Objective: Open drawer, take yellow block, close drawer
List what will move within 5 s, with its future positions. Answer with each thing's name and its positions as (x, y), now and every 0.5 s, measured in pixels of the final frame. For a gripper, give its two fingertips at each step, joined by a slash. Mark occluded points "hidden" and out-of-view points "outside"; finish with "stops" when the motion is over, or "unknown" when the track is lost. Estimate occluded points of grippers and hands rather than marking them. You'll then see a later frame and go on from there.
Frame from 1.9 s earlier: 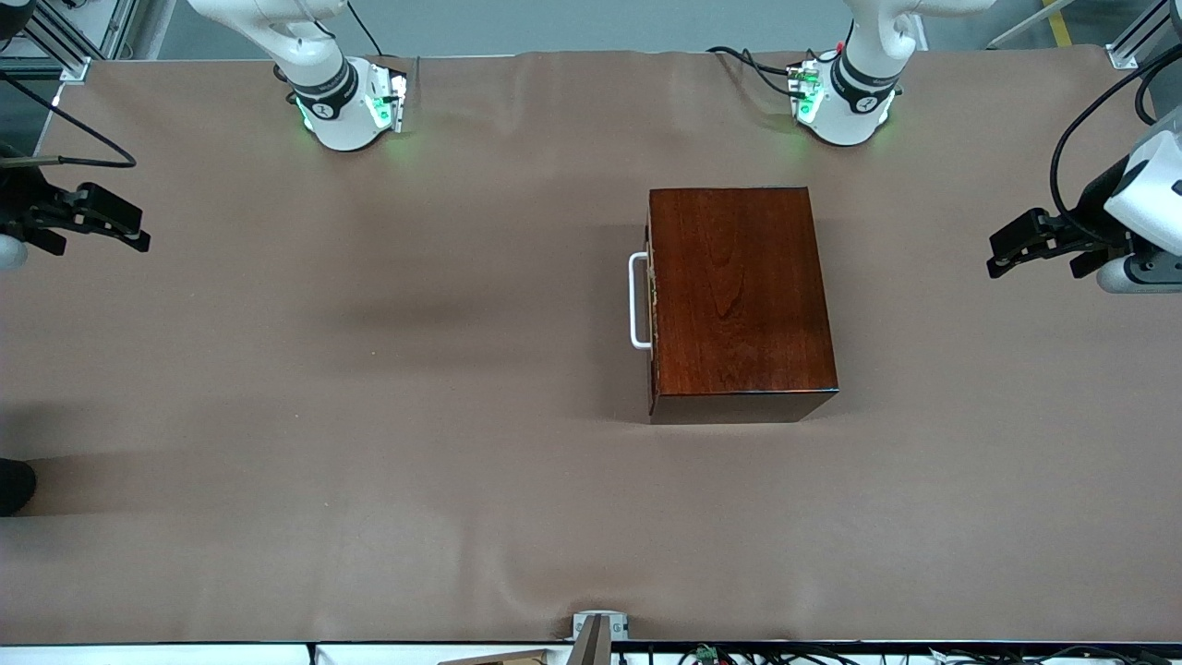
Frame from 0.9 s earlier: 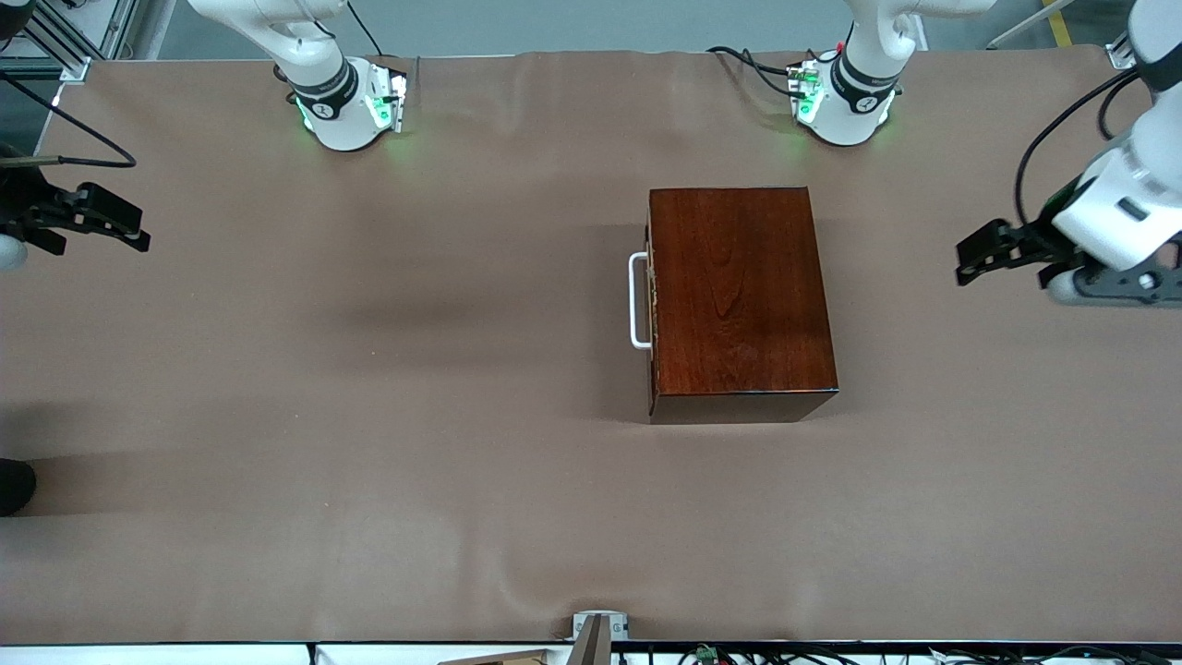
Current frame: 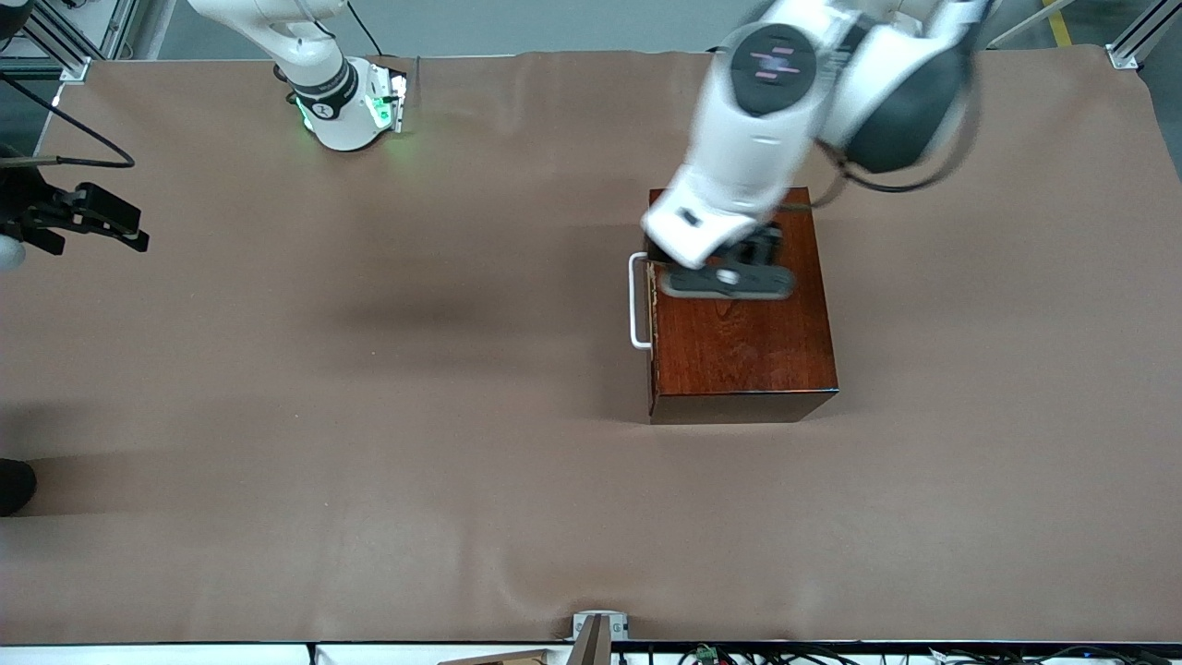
wooden drawer with white handle: (717, 305) (717, 305) (717, 305) (717, 305) (717, 305) (715, 305) (704, 305) (686, 305) (668, 305) (653, 305) (638, 307)
robot's left gripper: (667, 269)/(735, 271) (586, 268)/(647, 263) (579, 293)/(635, 289) (576, 298)/(629, 294) (583, 305)/(634, 302) (586, 307)/(636, 303) (568, 312)/(618, 307) (551, 314)/(602, 311) (534, 308)/(585, 308) (519, 307)/(570, 308) (502, 308)/(554, 310)

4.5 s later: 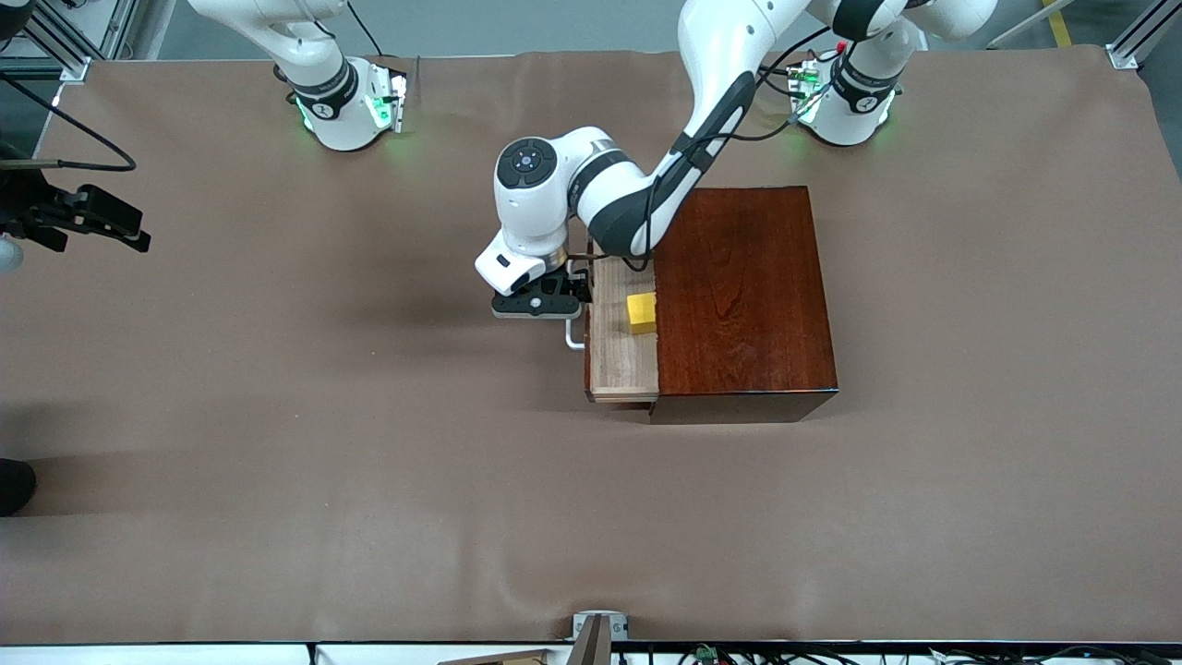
wooden drawer with white handle: (652, 305) (637, 307) (630, 307) (618, 305) stops
yellow block: (643, 312) (626, 314) (618, 314) (608, 313) (600, 314) stops
robot's left gripper: (519, 307)/(570, 308) (501, 308)/(553, 310) (494, 306)/(546, 310) (478, 299)/(530, 305) (475, 301)/(528, 307) (477, 308)/(532, 313) (533, 299)/(597, 292) (741, 267)/(817, 257) (929, 283)/(1006, 273) (975, 295)/(1053, 291) (977, 297)/(1055, 295)
robot's right gripper: (69, 245)/(145, 245) (75, 246)/(151, 246) (79, 248)/(156, 247) (87, 250)/(162, 252) (114, 256)/(186, 263) (134, 266)/(202, 277) (174, 264)/(234, 285) (231, 261)/(289, 289) (330, 261)/(382, 296) (425, 265)/(465, 309) (503, 267)/(528, 319)

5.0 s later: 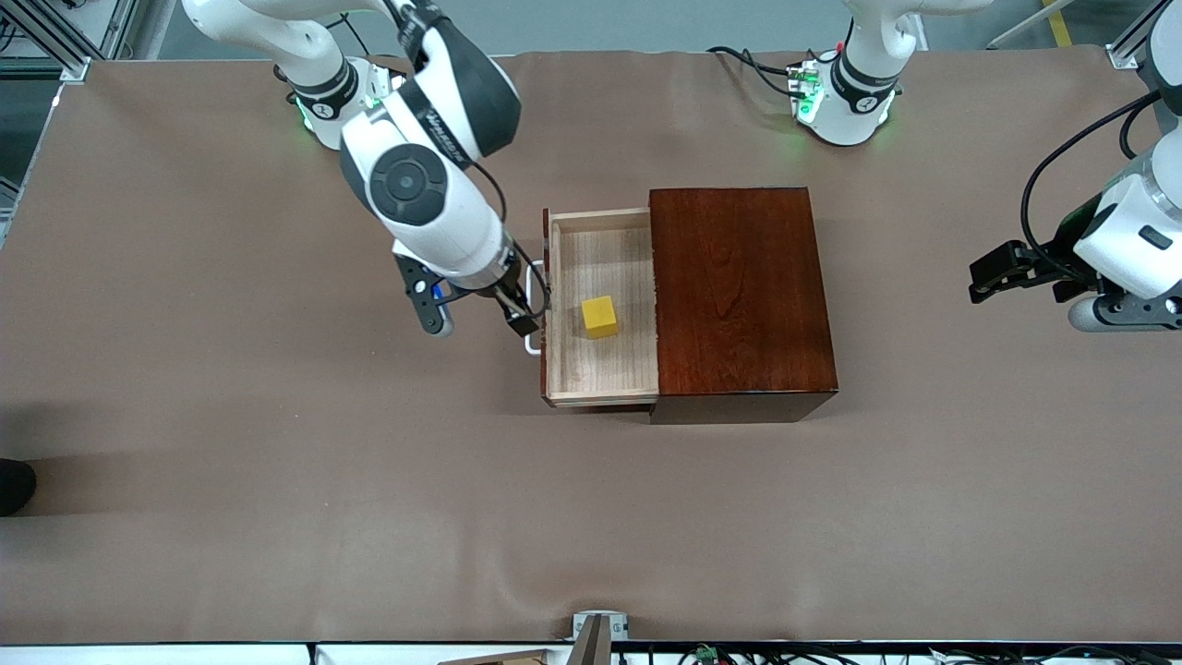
yellow block: (598, 316) (598, 316) (598, 316) (598, 316) (598, 316) (596, 316) (586, 310) (531, 313) (431, 336) (365, 363) (291, 399)
robot's left gripper: (976, 297)/(1054, 295) (975, 297)/(1052, 295) (972, 300)/(1049, 299) (971, 302)/(1048, 301) (970, 303)/(1047, 302) (965, 307)/(1041, 306) (965, 312)/(1042, 312) (941, 308)/(1019, 311) (896, 315)/(972, 322) (793, 298)/(866, 316) (671, 244)/(735, 277)
robot's right gripper: (506, 267)/(530, 319) (569, 274)/(584, 325) (581, 287)/(593, 337) (595, 285)/(608, 333) (597, 298)/(606, 329) (598, 304)/(606, 332) (594, 296)/(607, 324) (528, 293)/(549, 319) (421, 320)/(448, 341) (355, 351)/(385, 367) (276, 393)/(306, 403)

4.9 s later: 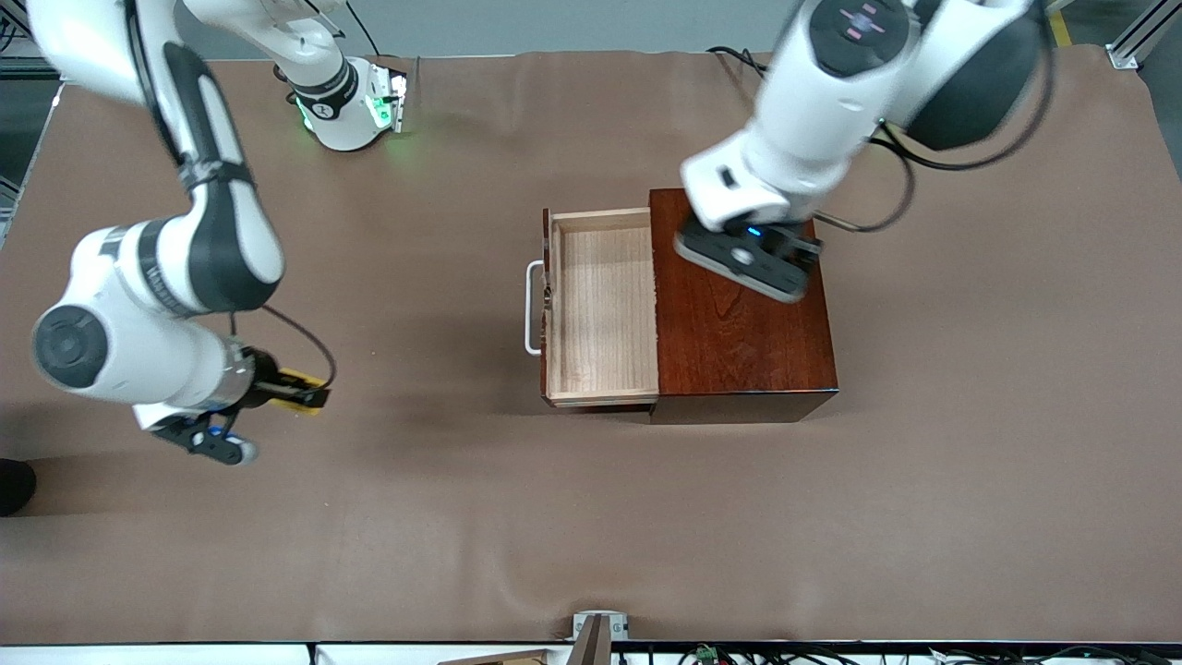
wooden drawer with white handle: (611, 307) (611, 307) (611, 307) (611, 307) (611, 307) (613, 307) (626, 307) (647, 306) (688, 305) (717, 305) (717, 305)
yellow block: (297, 392) (268, 425) (265, 432) (266, 434) (273, 431) stops
robot's left gripper: (699, 255)/(765, 285) (611, 250)/(651, 301) (532, 272)/(555, 325) (506, 281)/(523, 332) (513, 285)/(523, 334) (522, 283)/(531, 332) (541, 285)/(545, 334) (567, 283)/(569, 332) (610, 281)/(613, 331) (647, 282)/(651, 332) (637, 288)/(643, 337)
robot's right gripper: (293, 383)/(324, 394) (261, 419)/(291, 424) (247, 428)/(277, 430) (254, 429)/(282, 432) (263, 425)/(290, 428) (255, 423)/(300, 428) (234, 434)/(283, 440) (181, 443)/(236, 449) (136, 377)/(197, 383) (101, 296)/(167, 300) (64, 260)/(137, 263)

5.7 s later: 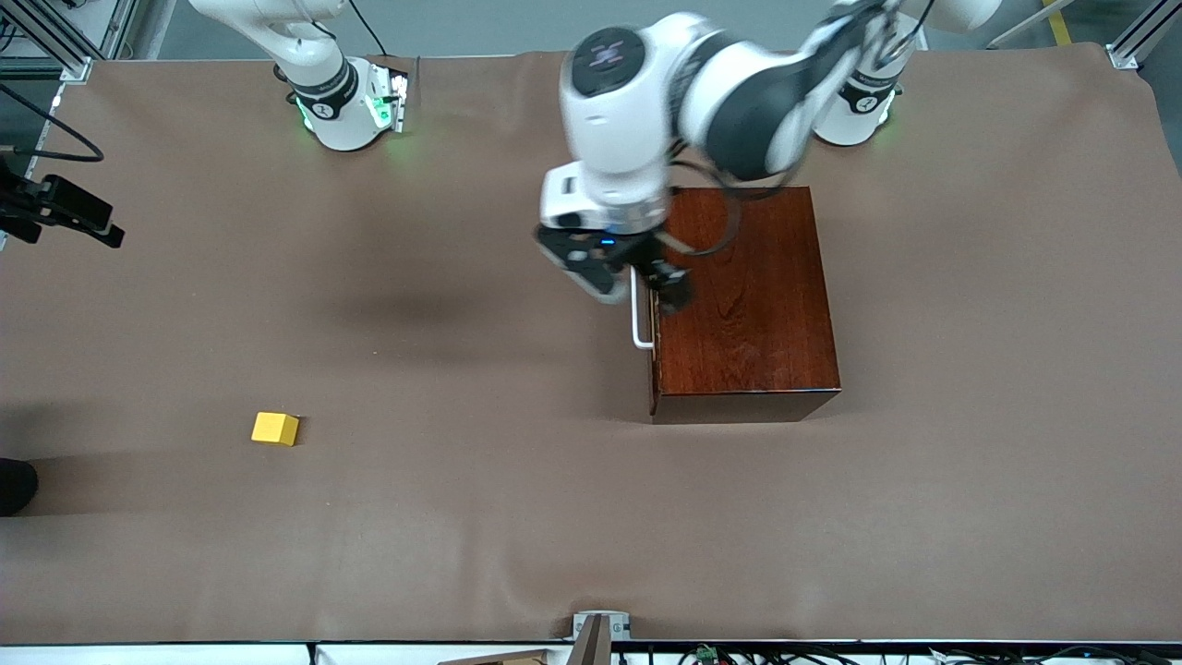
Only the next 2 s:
robot's left gripper: (617, 274)/(662, 312) (812, 314)/(891, 337) (946, 306)/(1027, 318) (990, 288)/(1071, 295) (976, 272)/(1055, 273)

